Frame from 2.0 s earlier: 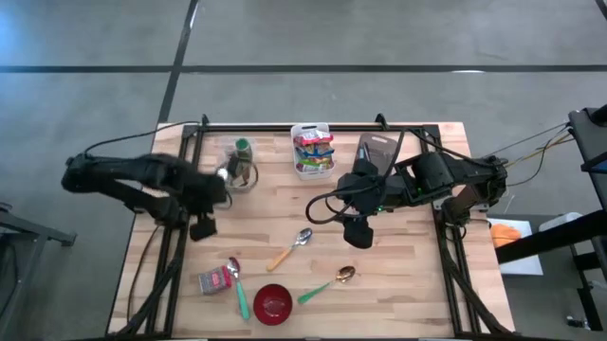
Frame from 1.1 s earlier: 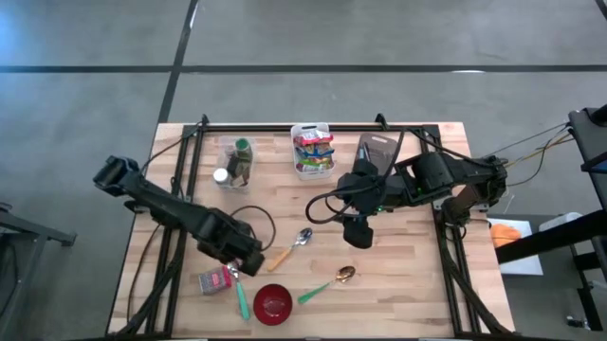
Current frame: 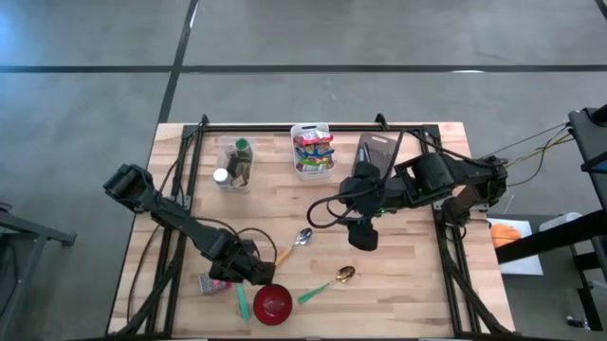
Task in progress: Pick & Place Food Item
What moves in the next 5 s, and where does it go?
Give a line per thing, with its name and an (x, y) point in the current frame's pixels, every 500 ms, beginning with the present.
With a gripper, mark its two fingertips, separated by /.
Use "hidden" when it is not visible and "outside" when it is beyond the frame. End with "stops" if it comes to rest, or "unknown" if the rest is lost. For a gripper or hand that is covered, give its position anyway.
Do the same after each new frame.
silver spoon with teal handle: (239, 288) (239, 288) (237, 288) (235, 289) (239, 280) (246, 265) (257, 244) (268, 224) (277, 212) (282, 213) (285, 205)
robot's left gripper: (241, 283)/(261, 285) (232, 282)/(252, 282) (234, 285)/(252, 285) (236, 282)/(237, 283) (240, 275)/(240, 275) (248, 259)/(249, 259) (256, 238)/(256, 238) (268, 212)/(269, 212) (280, 205)/(281, 206) (284, 207)/(284, 207) (288, 202)/(288, 202)
robot's right gripper: (338, 223)/(341, 201) (339, 225)/(341, 203) (339, 225)/(341, 203) (339, 225)/(341, 203) (339, 225)/(341, 203) (337, 219)/(342, 198) (334, 212)/(342, 193) (328, 213)/(337, 194) (304, 221)/(311, 204) (304, 232)/(300, 210) (306, 214)/(296, 200)

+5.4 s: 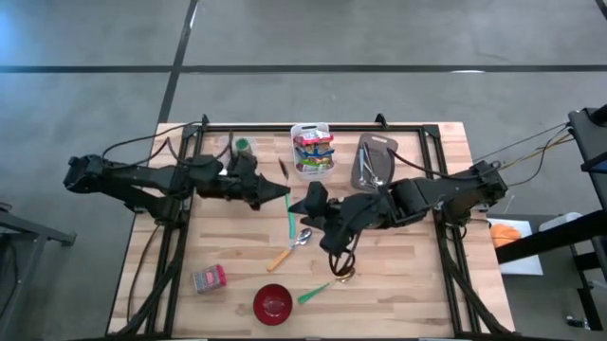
silver spoon with teal handle: (288, 199) (296, 206) (299, 207) (308, 195) (330, 166) (352, 137) (362, 140) (368, 153) (372, 161) (372, 164) (373, 167)
robot's left gripper: (290, 192)/(290, 192) (300, 201)/(300, 201) (301, 200)/(300, 199) (301, 198)/(298, 196) (298, 206)/(293, 209) (295, 219)/(289, 223) stops
robot's right gripper: (301, 220)/(290, 209) (295, 219)/(288, 214) (291, 212)/(290, 210) (295, 203)/(294, 201) (319, 159)/(320, 157) (346, 134)/(347, 133) (364, 143)/(365, 142) (365, 155)/(366, 155) (370, 165)/(371, 165) (369, 164)/(370, 164) (366, 170)/(373, 167)

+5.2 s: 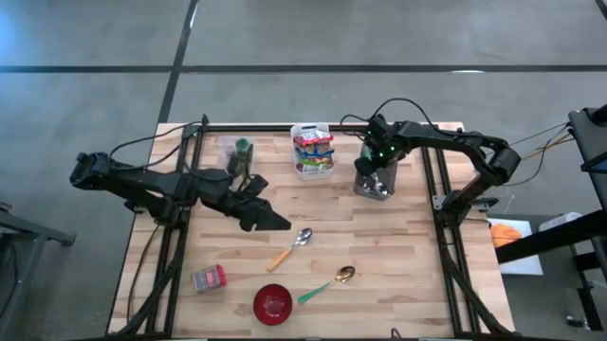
robot's left gripper: (291, 225)/(291, 228) (256, 228)/(262, 238) (236, 244)/(241, 255) (242, 246)/(249, 256) (235, 243)/(246, 256) (229, 252)/(238, 265) (210, 254)/(220, 263) (204, 256)/(219, 273) (199, 265)/(210, 288) (206, 265)/(214, 288) (204, 276)/(211, 293)
robot's right gripper: (364, 172)/(373, 168) (369, 172)/(381, 166) (373, 158)/(384, 153) (362, 162)/(371, 155) (358, 165)/(368, 158) (359, 165)/(368, 158) (359, 165)/(368, 158) (358, 166)/(368, 159) stops

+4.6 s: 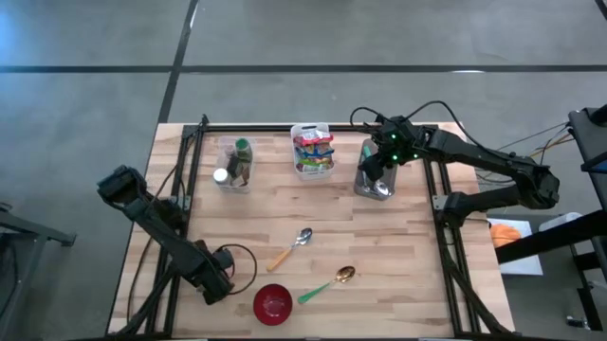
sprinkles jar with pink lid: hidden hidden (230, 272) (260, 213) (284, 160) (303, 157) (307, 158) (310, 159) (312, 164) stops
robot's left gripper: (204, 265)/(213, 287) (205, 279)/(211, 294) (225, 275)/(233, 289) (260, 218)/(271, 227) (291, 166)/(301, 168) (307, 160)/(318, 160) (313, 163)/(323, 164) (317, 166)/(326, 168) (317, 168)/(326, 169) (319, 173)/(327, 175) (318, 174)/(326, 176)
robot's right gripper: (358, 168)/(367, 161) (357, 170)/(366, 163) (351, 183)/(360, 176) (329, 189)/(334, 188) (313, 180)/(324, 171) (309, 173)/(323, 163) (311, 180)/(325, 170) (312, 182)/(326, 173) (311, 184)/(323, 175) (310, 187)/(323, 178) (313, 183)/(322, 177)

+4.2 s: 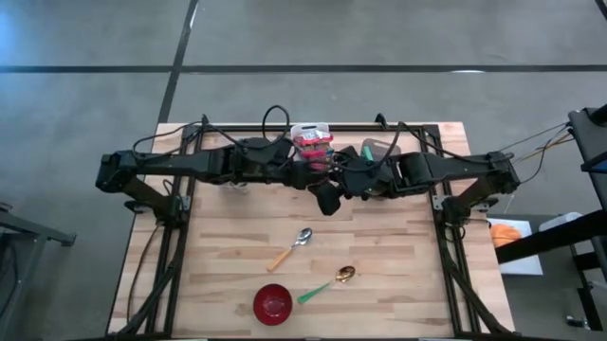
sprinkles jar with pink lid: (313, 167) (313, 167) (312, 168) (311, 170) (307, 176) (296, 179) (285, 178) (285, 176) (289, 173) stops
robot's left gripper: (318, 170)/(327, 173) (318, 172)/(326, 175) (317, 175)/(327, 178) (318, 174)/(326, 177) (314, 175)/(320, 183) (305, 186)/(304, 196) (299, 175)/(293, 188) (300, 175)/(294, 189) (302, 171)/(296, 184) (307, 173)/(302, 185) (307, 174)/(302, 186)
robot's right gripper: (309, 188)/(323, 177) (312, 184)/(322, 177) (313, 184)/(322, 178) (313, 184)/(322, 177) (310, 194)/(316, 185) (299, 213)/(303, 195) (296, 202)/(304, 183) (296, 205)/(299, 185) (292, 198)/(295, 178) stops

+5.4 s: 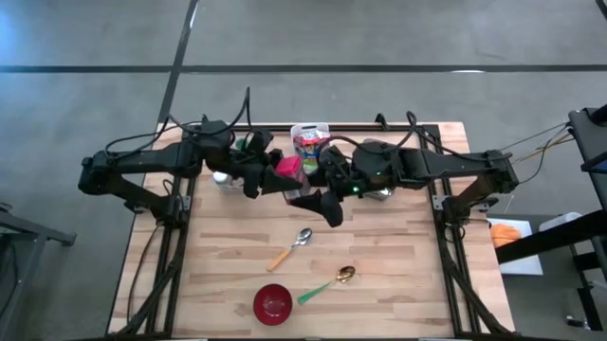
sprinkles jar with pink lid: (293, 179) (294, 188) (299, 194) (316, 186) (317, 193) (316, 195) (315, 197) (311, 198) (284, 184) (229, 161) (210, 142)
robot's left gripper: (306, 178)/(300, 187) (302, 188)/(300, 191) (300, 191)/(298, 189) (289, 207)/(300, 195) (299, 204)/(314, 195) (314, 209)/(328, 202) (319, 209)/(326, 205) (318, 210)/(325, 207) (294, 186)/(301, 184) (221, 161)/(232, 158) (212, 149)/(224, 148)
robot's right gripper: (293, 199)/(296, 182) (298, 208)/(301, 190) (301, 208)/(304, 189) (318, 206)/(322, 186) (324, 213)/(327, 193) (324, 218)/(327, 198) (324, 218)/(327, 198) (325, 223)/(327, 197) (333, 215)/(335, 194) (351, 214)/(351, 198) (347, 217)/(348, 202)

